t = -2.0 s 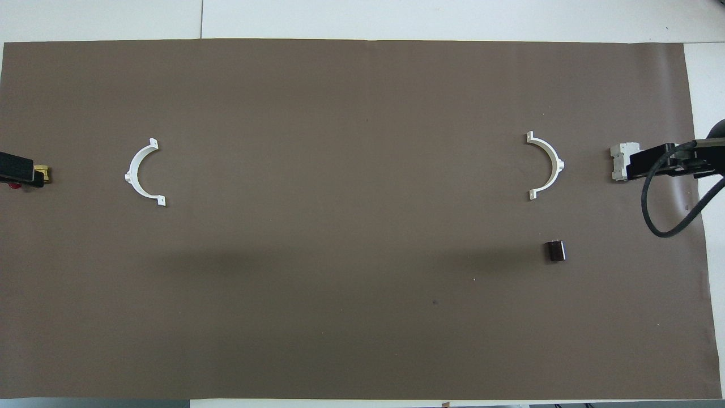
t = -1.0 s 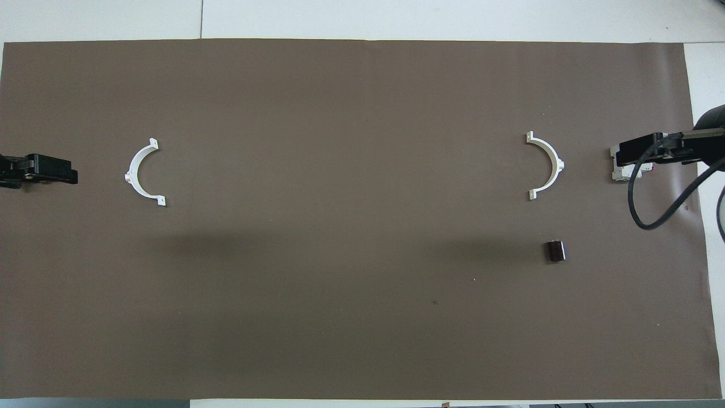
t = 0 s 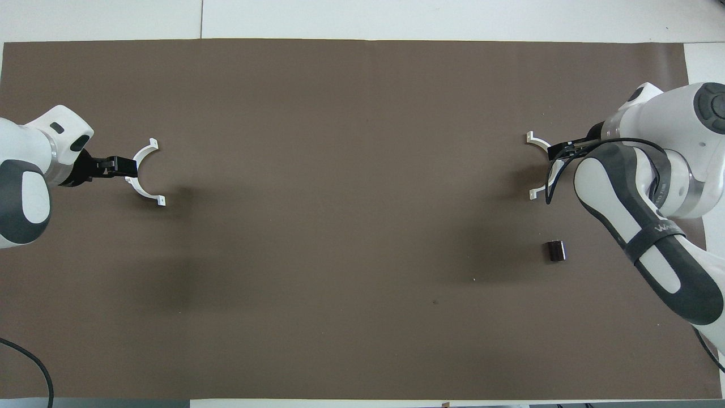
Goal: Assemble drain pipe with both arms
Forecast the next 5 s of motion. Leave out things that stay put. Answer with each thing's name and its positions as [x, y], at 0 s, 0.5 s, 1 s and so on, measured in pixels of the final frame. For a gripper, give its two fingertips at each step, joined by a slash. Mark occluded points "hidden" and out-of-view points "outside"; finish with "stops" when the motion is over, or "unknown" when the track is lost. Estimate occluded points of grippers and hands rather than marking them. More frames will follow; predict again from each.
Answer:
white half-ring pipe clamp: [145, 172] [145, 172] [145, 172] [143, 170] [122, 160] [113, 158] [108, 154] [108, 153] [108, 153] [108, 153] [119, 151]
white half-ring pipe clamp: [546, 165] [546, 165] [546, 165] [545, 165] [518, 155] [448, 149] [378, 166] [339, 185] hidden hidden hidden
robot's left gripper: [131, 171]/[89, 175] [143, 174]/[103, 179] [137, 171]/[116, 174] [127, 165]/[118, 167] [102, 159]/[92, 161] [95, 161]/[85, 162] [94, 156]/[84, 158] [91, 154]/[81, 156] [91, 154]/[81, 155] [92, 152]/[82, 153] [128, 149]/[119, 149]
robot's right gripper: [588, 150]/[554, 155] [570, 150]/[549, 153] [569, 154]/[548, 157] [563, 159]/[550, 161] [542, 151]/[534, 152] [461, 142]/[452, 143] [387, 166]/[379, 168] [362, 174]/[353, 177] [364, 177]/[356, 180] [369, 177]/[350, 182] [403, 145]/[358, 152]

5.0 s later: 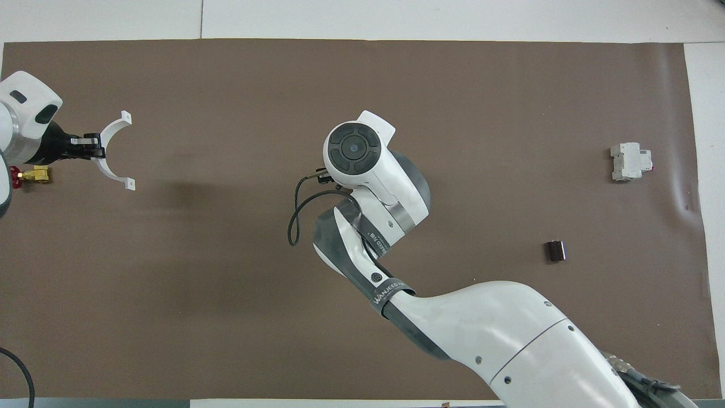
white half-ring pipe clamp: [112, 151] [217, 157] [267, 162] [299, 175] [309, 185] [315, 187] stops
robot's left gripper: [123, 149]/[113, 150] [203, 153]/[193, 153] [269, 161]/[260, 161] [288, 169]/[279, 169] [303, 182]/[295, 182] [304, 183]/[295, 182] [303, 180]/[294, 180] [303, 180]/[294, 180] [304, 180]/[296, 180] [305, 181]/[296, 181] [303, 167]/[268, 168]
robot's right gripper: [396, 148]/[352, 156] [541, 130]/[487, 126] [686, 165]/[620, 164] [670, 177]/[606, 180] [677, 178]/[614, 179] [679, 176]/[616, 177] [680, 175]/[617, 176] [681, 172]/[618, 173] [681, 171]/[618, 172] stops

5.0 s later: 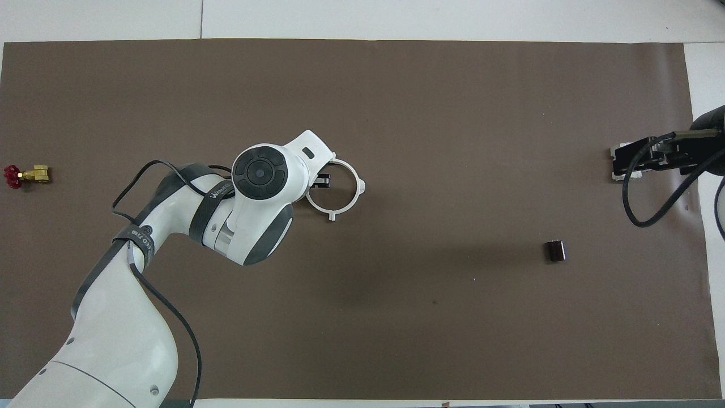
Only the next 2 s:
robot's left gripper: [305, 169]/[272, 169] [227, 154]/[183, 164] [145, 160]/[96, 173] [81, 168]/[28, 182] [44, 176]/outside
robot's right gripper: [682, 167]/[619, 168] [710, 167]/[645, 165] stops

